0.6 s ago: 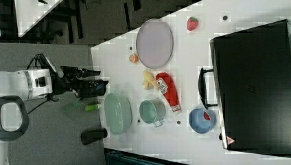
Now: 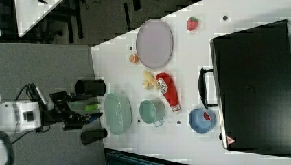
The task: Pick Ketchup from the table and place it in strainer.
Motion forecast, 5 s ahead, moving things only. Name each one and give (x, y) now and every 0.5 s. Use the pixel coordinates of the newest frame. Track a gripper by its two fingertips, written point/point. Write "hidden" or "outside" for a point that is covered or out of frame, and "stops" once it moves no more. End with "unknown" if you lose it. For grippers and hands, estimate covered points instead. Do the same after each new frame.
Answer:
red ketchup bottle: (168, 91) (168, 91) (168, 91) (168, 91) (168, 90) (165, 90) (153, 90) (140, 92) (119, 102) (103, 110) (105, 111)
black robot gripper: (103, 114)/(92, 96) (132, 108)/(124, 99) (155, 100)/(148, 98) (161, 90)/(155, 89) (172, 91)/(166, 90) (172, 92)/(167, 91) (160, 93)/(155, 92) (147, 96)/(142, 95) (126, 105)/(121, 104) (109, 113)/(105, 113) (110, 116)/(107, 115)

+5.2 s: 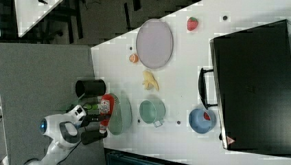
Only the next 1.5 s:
red ketchup bottle: (106, 111) (111, 112) (116, 113) (118, 114)
black robot gripper: (111, 117)/(107, 116) (107, 115)/(103, 112) (103, 112)/(99, 109) (101, 111)/(97, 107)

